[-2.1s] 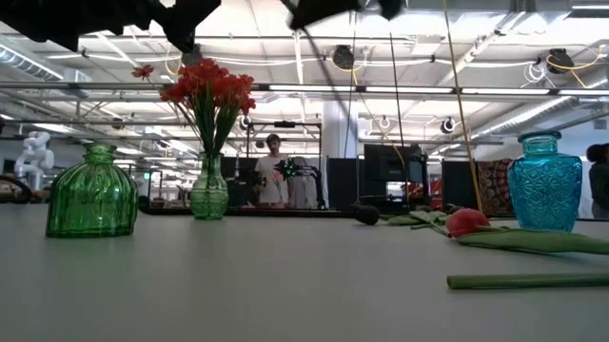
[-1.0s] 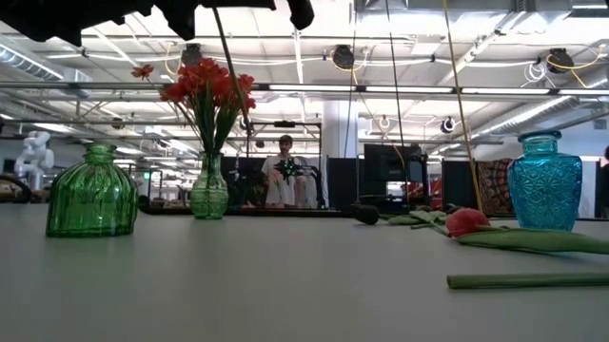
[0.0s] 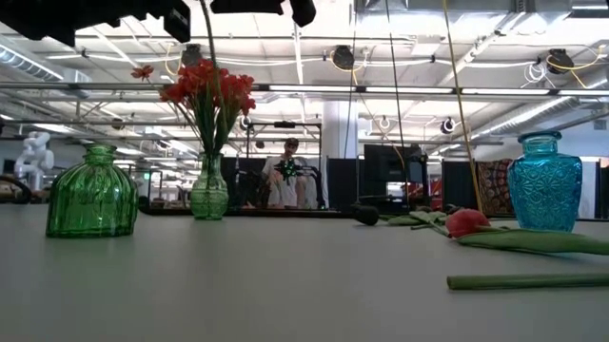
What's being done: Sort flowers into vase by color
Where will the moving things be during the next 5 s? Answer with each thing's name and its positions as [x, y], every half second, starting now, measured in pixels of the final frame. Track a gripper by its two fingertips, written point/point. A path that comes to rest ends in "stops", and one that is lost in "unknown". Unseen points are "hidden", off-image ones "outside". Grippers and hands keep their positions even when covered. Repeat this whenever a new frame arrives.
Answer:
red tulip with green stem: [210, 38] [152, 43] [105, 49] [103, 59] [116, 84] [105, 93] [93, 96] [97, 100] stops
robot's left gripper: outside outside outside outside [144, 18]/[127, 5] [142, 11]/outside outside outside outside outside outside
robot's right gripper: outside/[213, 7] [233, 37]/[251, 47] [243, 47]/[262, 57] [243, 47]/[262, 57] [244, 48]/[263, 58] [260, 56]/[279, 66] [269, 49]/[288, 61] [321, 74]/[341, 90] [436, 96]/[462, 113] [558, 188]/[585, 185] [576, 223]/[603, 216]

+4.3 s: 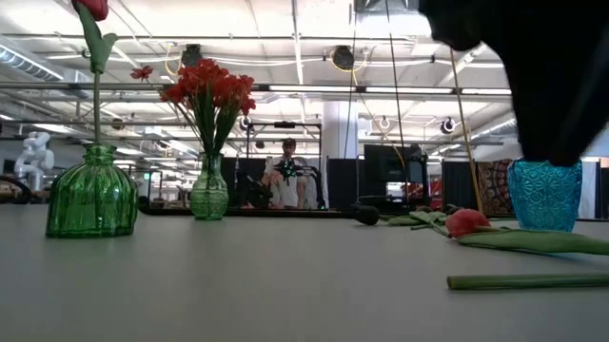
red tulip with green stem: [542, 239] [541, 240] [540, 241] [540, 241] [512, 241] [433, 155] [290, 43] [244, 33] [221, 29] [167, 30] [153, 40]
robot's right gripper: [536, 161]/[562, 165] [554, 193]/[581, 189] outside [602, 263]/outside [587, 253]/[587, 253] [430, 153]/[430, 153] [273, 21]/[273, 21] outside outside outside outside

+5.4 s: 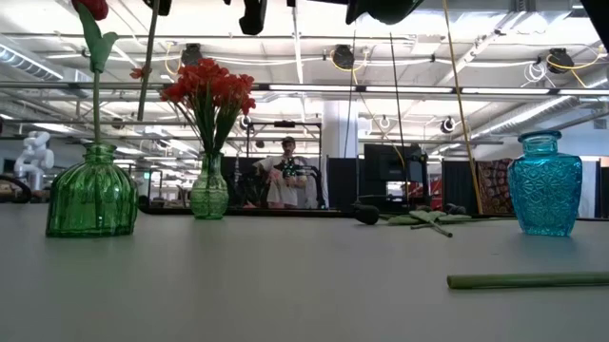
red tulip with green stem: [151, 40] [152, 40] [153, 40] [150, 40] [136, 45] [117, 53] [115, 60] [116, 67] [118, 74] [130, 80] [141, 86]

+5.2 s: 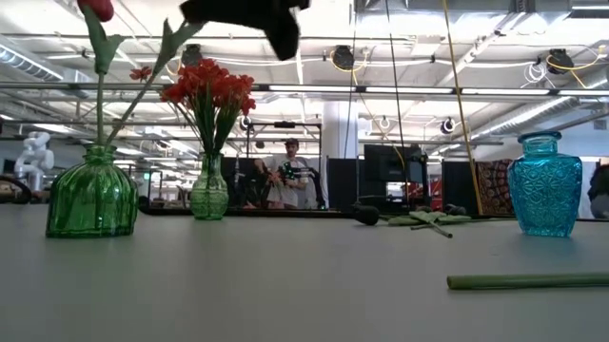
red tulip with green stem: [552, 280] [552, 280] [552, 280] [552, 280] [552, 280] [552, 280] [550, 280] [544, 279] [540, 243] [542, 158] [446, 102]
robot's right gripper: outside/[182, 8] [335, 6]/[334, 27] outside/[575, 25] outside outside outside outside outside outside outside [462, 99]/[462, 99]

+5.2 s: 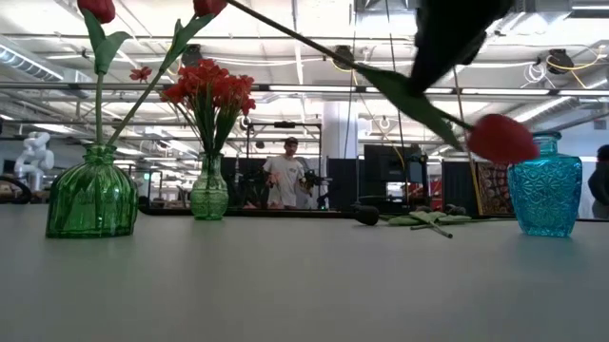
red tulip with green stem: [404, 92] [354, 71] [335, 25] [311, 31] [296, 34] [295, 34] [293, 34] [314, 14] [317, 20] [345, 27] [349, 21]
robot's right gripper: [412, 95]/[412, 95] [346, 63]/[346, 63] outside [290, 5]/[290, 5] outside outside outside outside outside outside/[376, 7] [352, 17]/[370, 19]

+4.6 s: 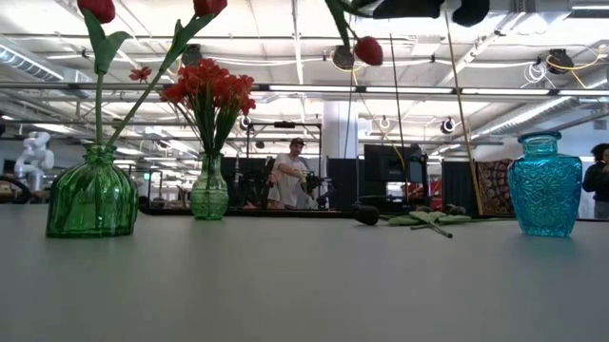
red tulip with green stem: [352, 28] [348, 19] [343, 9] [345, 3] [355, 3] [355, 6] hidden hidden hidden hidden hidden
robot's right gripper: [355, 4]/[373, 13] [350, 17]/[368, 20] [337, 13]/[356, 22] [335, 8]/[354, 15] outside/[357, 4] outside outside outside outside outside outside

